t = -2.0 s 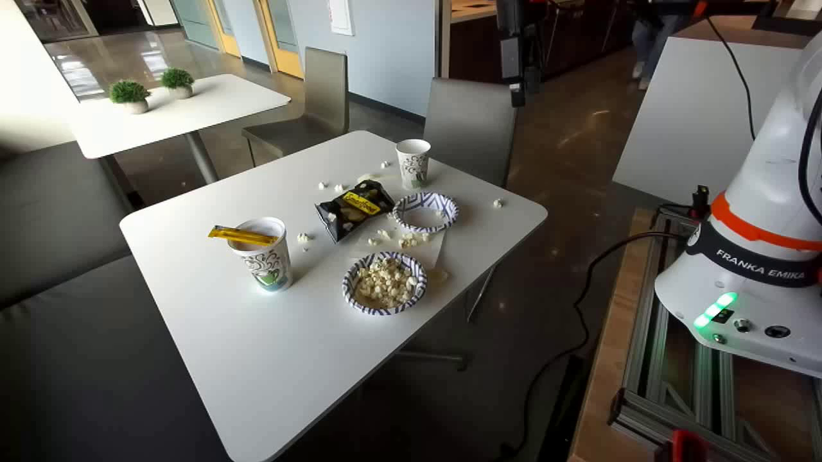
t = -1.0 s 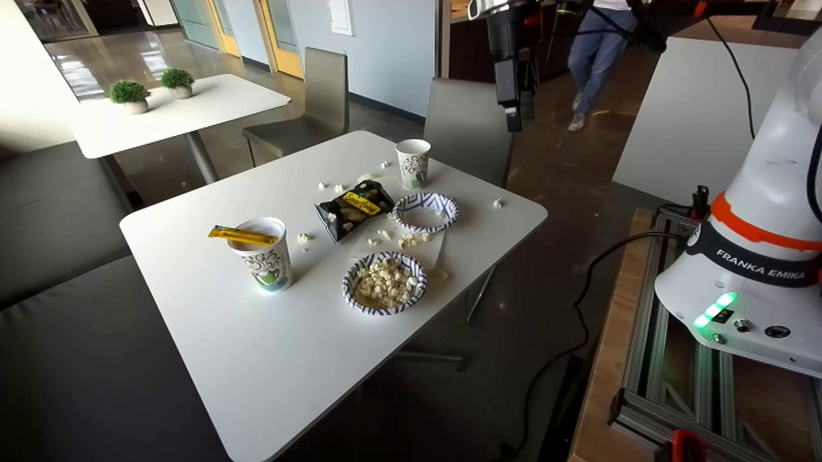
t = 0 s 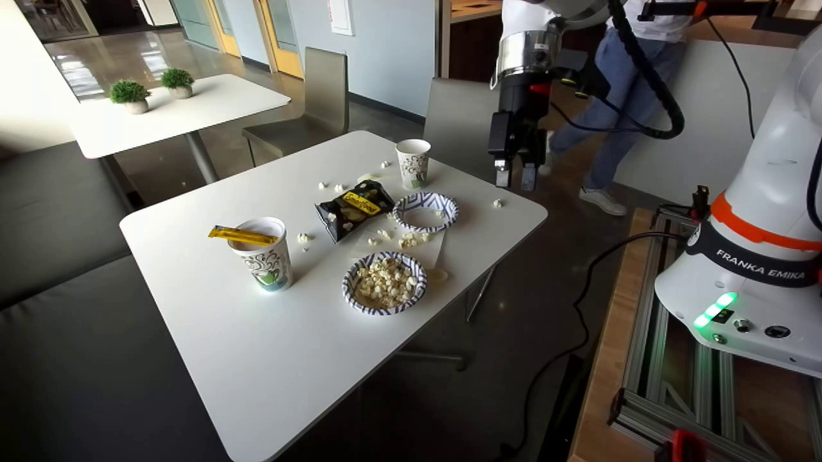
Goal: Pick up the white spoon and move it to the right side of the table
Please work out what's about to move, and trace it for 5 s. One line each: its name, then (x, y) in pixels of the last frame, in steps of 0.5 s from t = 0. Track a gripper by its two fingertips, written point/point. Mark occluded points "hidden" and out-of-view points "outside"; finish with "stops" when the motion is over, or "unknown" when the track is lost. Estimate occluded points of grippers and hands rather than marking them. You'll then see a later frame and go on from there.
white plastic spoon: (417, 258) (417, 258) (417, 258) (417, 258) (417, 258) (417, 258) (417, 258) (417, 258) (416, 259) (418, 260) (441, 270)
gripper: (528, 191)/(505, 189) (514, 200)/(485, 192) (498, 233)/(463, 226) (482, 261)/(446, 250) (462, 272)/(434, 262) (451, 277)/(435, 271) (450, 278)/(436, 273) (450, 280)/(436, 278) (447, 280)/(438, 280) (442, 277)/(438, 277) (459, 278)/(455, 278)

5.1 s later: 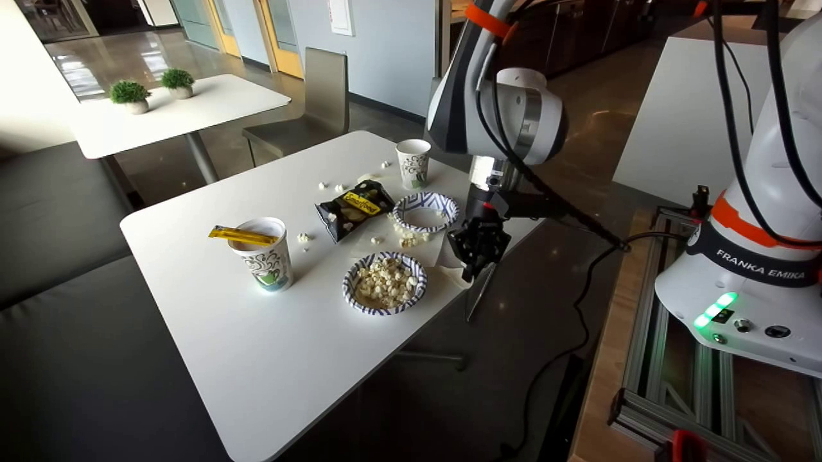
white plastic spoon: (448, 273) (466, 262) (483, 252) (466, 195) (470, 167) (476, 170) (466, 183) (464, 194) stops
gripper: (471, 280)/(467, 281) (507, 281)/(503, 281) (514, 255)/(510, 255) (491, 205)/(487, 203) (491, 181)/(487, 179) (495, 183)/(491, 182) (484, 195)/(480, 194) (477, 208)/(473, 207) (480, 203)/(463, 199) (500, 185)/(466, 184) (505, 196)/(469, 202)

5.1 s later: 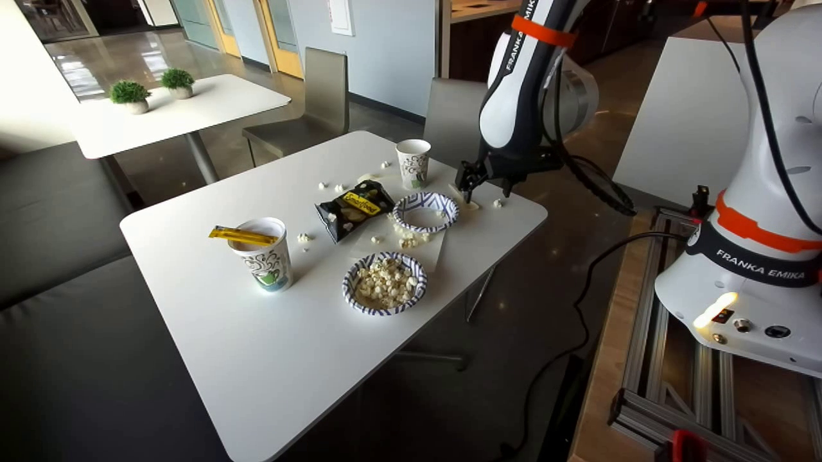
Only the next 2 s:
gripper: (503, 196)/(468, 202) (493, 189)/(458, 199) (505, 184)/(478, 204) (490, 176)/(473, 199) (481, 168)/(464, 190)

